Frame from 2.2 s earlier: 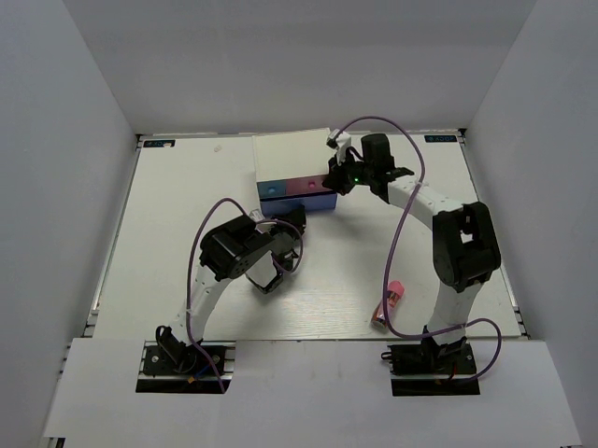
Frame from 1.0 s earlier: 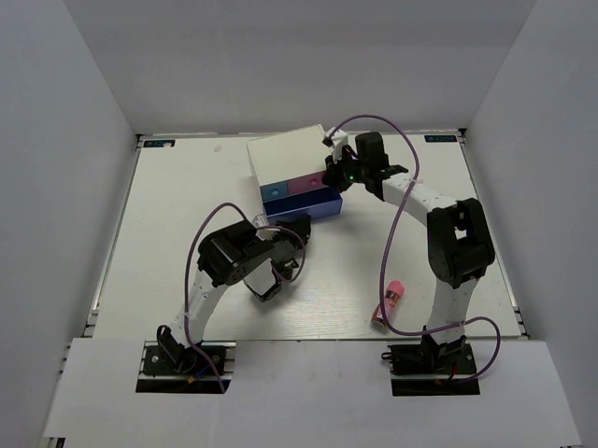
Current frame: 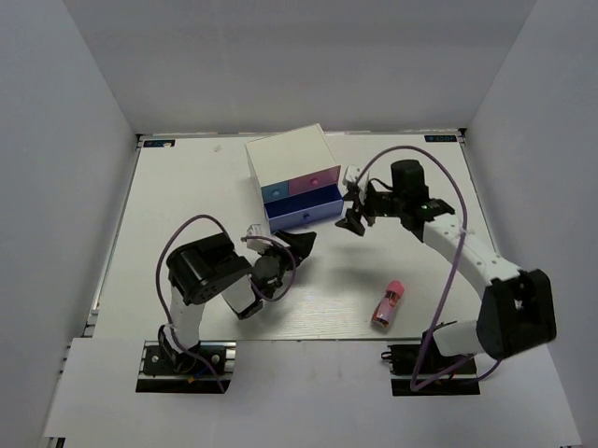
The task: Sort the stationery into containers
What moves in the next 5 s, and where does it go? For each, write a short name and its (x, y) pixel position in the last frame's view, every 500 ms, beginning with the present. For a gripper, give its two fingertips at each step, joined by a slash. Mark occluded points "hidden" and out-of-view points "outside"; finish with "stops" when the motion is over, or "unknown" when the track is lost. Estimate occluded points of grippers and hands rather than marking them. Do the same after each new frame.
pink-capped stationery tube: (388, 303) (387, 304) (386, 305) (385, 304) (364, 251) (339, 215) (312, 197) hidden hidden (331, 195) (331, 195)
robot's left gripper: (301, 244)/(315, 233) (299, 241)/(319, 239) (263, 249)/(286, 244) (255, 257)/(278, 251) (257, 263)/(279, 253) (257, 263)/(279, 253) (255, 265)/(276, 254) (253, 267)/(274, 256) stops
robot's right gripper: (335, 223)/(342, 199) (384, 275)/(372, 246) (406, 300)/(390, 274) (398, 318)/(382, 292) (376, 274)/(369, 260) (337, 209)/(336, 194) (316, 197)/(314, 183) (314, 199)/(312, 179) (314, 187)/(315, 173) (347, 167)/(347, 166) (351, 197)/(351, 196)

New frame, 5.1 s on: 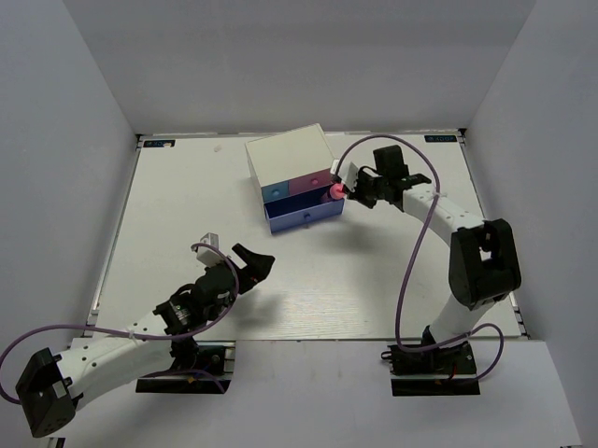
wide blue drawer: (302, 202) (302, 202) (302, 202) (302, 202) (302, 202) (299, 198) (294, 191) (290, 187) (290, 186) (286, 187) (282, 188)
robot's right gripper: (350, 197)/(350, 196) (343, 195)/(344, 193) (325, 196)/(325, 193) (314, 210)/(314, 210) (312, 223)/(312, 223) (306, 211)/(306, 211) (302, 205)/(302, 202) (300, 211)/(300, 208) (334, 189)/(334, 189) (329, 164)/(329, 164) (321, 180)/(321, 180)

